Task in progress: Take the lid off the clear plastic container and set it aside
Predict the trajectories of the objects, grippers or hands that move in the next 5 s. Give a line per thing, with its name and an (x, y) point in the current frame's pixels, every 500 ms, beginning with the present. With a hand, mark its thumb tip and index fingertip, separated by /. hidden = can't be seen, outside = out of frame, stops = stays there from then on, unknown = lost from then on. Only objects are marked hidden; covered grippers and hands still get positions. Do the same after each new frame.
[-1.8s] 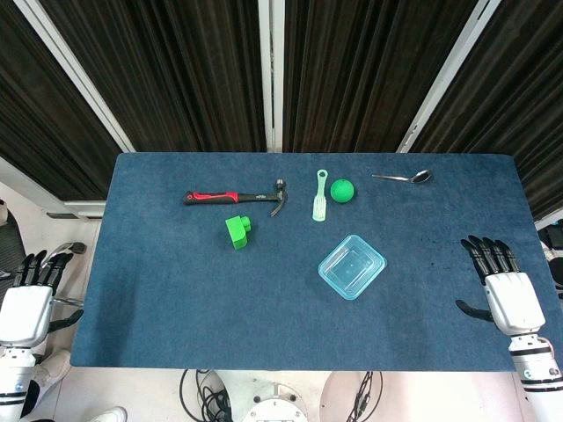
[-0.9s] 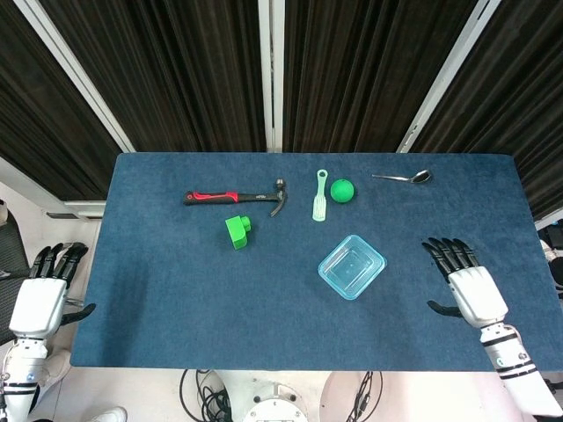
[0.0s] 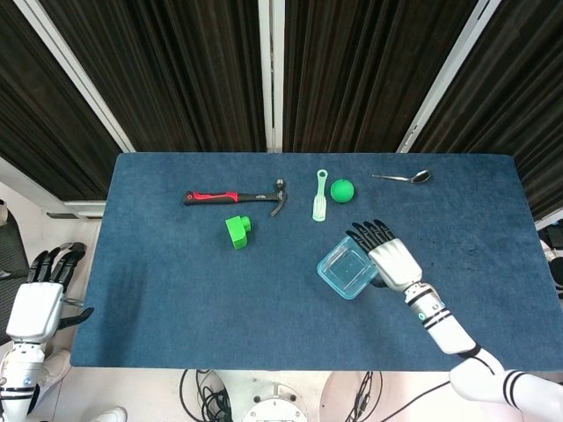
clear plastic container: (350, 268) (303, 251) (301, 251) (301, 251) (301, 251) (301, 251) (301, 251) (302, 253) (290, 260) (283, 263) (283, 263)
translucent blue lid: (350, 266) (303, 249) (301, 251) (301, 251) (301, 251) (301, 251) (301, 251) (302, 252) (290, 259) (283, 263) (283, 262)
left robot hand: (93, 309)/(84, 252) (93, 309)/(86, 252) (115, 298)/(119, 242) (189, 284)/(211, 233) (250, 272)/(287, 226) (263, 270)/(297, 225) (273, 270)/(305, 225) (279, 273)/(310, 228) (266, 280)/(295, 233) (259, 284)/(287, 237) (260, 284)/(288, 237)
right robot hand: (370, 281)/(347, 231) (304, 271)/(274, 228) (334, 286)/(306, 241) (389, 274)/(376, 222) (431, 266)/(430, 208) (425, 274)/(422, 216) (413, 278)/(408, 222) (391, 282)/(384, 229) (344, 289)/(328, 242) (311, 292)/(289, 252) (302, 291)/(280, 252)

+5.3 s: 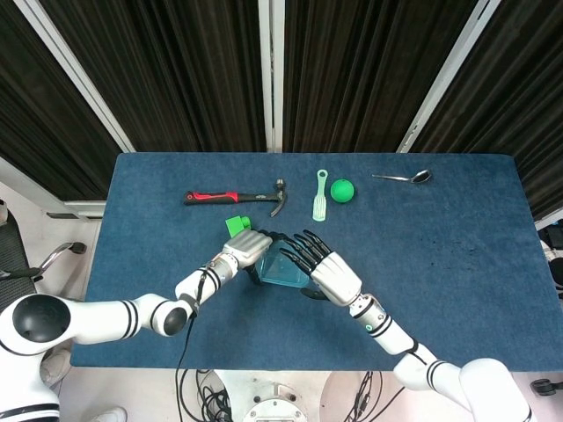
translucent blue lid: (283, 262) (283, 261) (282, 260) (282, 259) (281, 259) (281, 258) (280, 254) (286, 230) (341, 224) (369, 239) (371, 246)
left robot hand: (260, 284)/(288, 237) (260, 282)/(288, 236) (260, 282)/(288, 235) (261, 283)/(286, 235) (261, 285)/(286, 237) (261, 285)/(285, 235) (254, 279)/(278, 226) (235, 269)/(256, 213) (199, 256)/(208, 197) (173, 260)/(172, 198) (114, 259)/(105, 203)
right robot hand: (301, 290)/(280, 250) (302, 288)/(281, 246) (301, 286)/(282, 244) (299, 284)/(282, 251) (299, 280)/(284, 256) (298, 279)/(289, 263) (297, 273)/(293, 262) (310, 257)/(304, 243) (359, 247)/(356, 235) (382, 264)/(378, 225) (420, 276)/(422, 228)

